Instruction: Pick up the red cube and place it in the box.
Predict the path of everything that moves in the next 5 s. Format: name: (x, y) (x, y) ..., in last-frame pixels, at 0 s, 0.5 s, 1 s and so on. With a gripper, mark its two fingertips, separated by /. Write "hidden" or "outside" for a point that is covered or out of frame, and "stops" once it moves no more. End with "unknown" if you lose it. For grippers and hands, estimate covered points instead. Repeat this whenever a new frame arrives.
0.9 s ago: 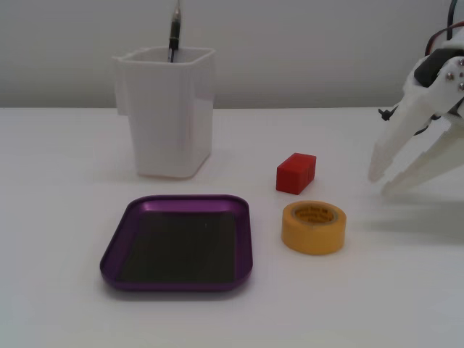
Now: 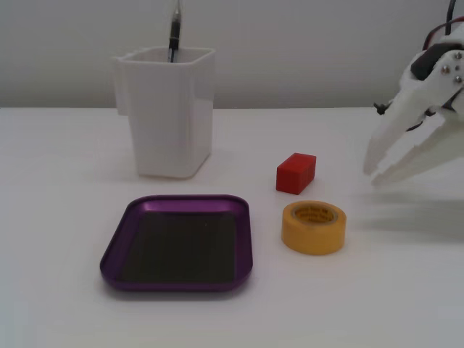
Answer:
red cube: (296, 173) (296, 173) (296, 173) (298, 174) (305, 129) (315, 59) (246, 142) (202, 202) (193, 213) (189, 217) (189, 217)
gripper: (383, 183)/(383, 183) (345, 157)/(331, 142) (309, 171)/(277, 155) (316, 196)/(286, 186) (320, 182)/(312, 179) (309, 68)/(302, 59) (243, 151)/(235, 145) (203, 213)/(194, 209) (199, 221)/(186, 214) (200, 140)/(162, 119) (317, 16)/outside

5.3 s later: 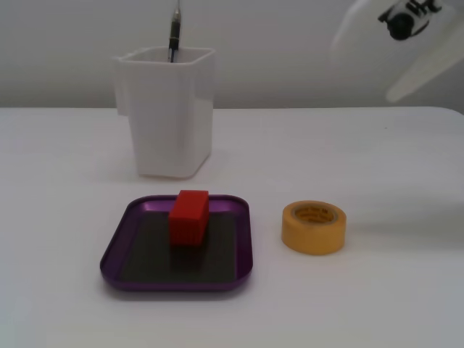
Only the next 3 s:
gripper: (383, 88)/(348, 62) (395, 186)/(365, 163) (404, 219)/(376, 201) (407, 217)/(405, 217) stops

